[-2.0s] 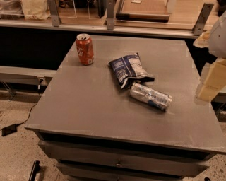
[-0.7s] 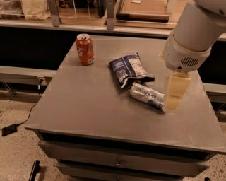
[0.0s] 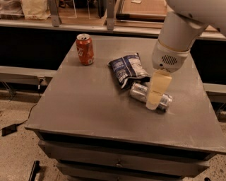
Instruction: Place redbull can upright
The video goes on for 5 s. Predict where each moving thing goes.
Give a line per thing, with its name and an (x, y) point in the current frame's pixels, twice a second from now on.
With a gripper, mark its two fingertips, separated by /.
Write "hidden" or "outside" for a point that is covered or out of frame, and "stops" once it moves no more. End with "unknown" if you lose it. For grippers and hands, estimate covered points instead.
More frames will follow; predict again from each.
silver and blue Red Bull can: (151, 97) (151, 97) (151, 97) (151, 97) (152, 97) (152, 99) (152, 101) (149, 101) (147, 103) (170, 101) (195, 98)
robot gripper with yellow fingers: (151, 107)/(155, 64) (136, 109)/(143, 68) (131, 109)/(140, 70) (131, 108)/(140, 73) (133, 110)/(142, 77) (135, 111)/(143, 83) (136, 109)/(141, 93) (133, 106)/(139, 93) (131, 107)/(137, 94) (154, 101)/(159, 89) (177, 95)/(180, 83)

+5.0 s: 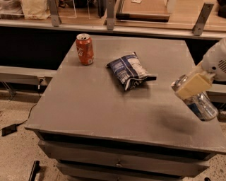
silver and blue Red Bull can: (195, 98) (189, 96) (181, 90) (175, 86) (169, 82) (164, 78) (158, 76) (156, 82) (154, 84) (153, 84) (153, 86)
robot gripper with yellow fingers: (177, 95)/(180, 83) (173, 93)/(176, 80) (168, 87)/(172, 72) (164, 83)/(168, 68) (160, 79)/(165, 64) (156, 76)/(161, 61) (151, 75)/(157, 60) (150, 83)/(156, 69) (148, 85)/(154, 71) (147, 88)/(155, 67) (151, 103)/(162, 58)

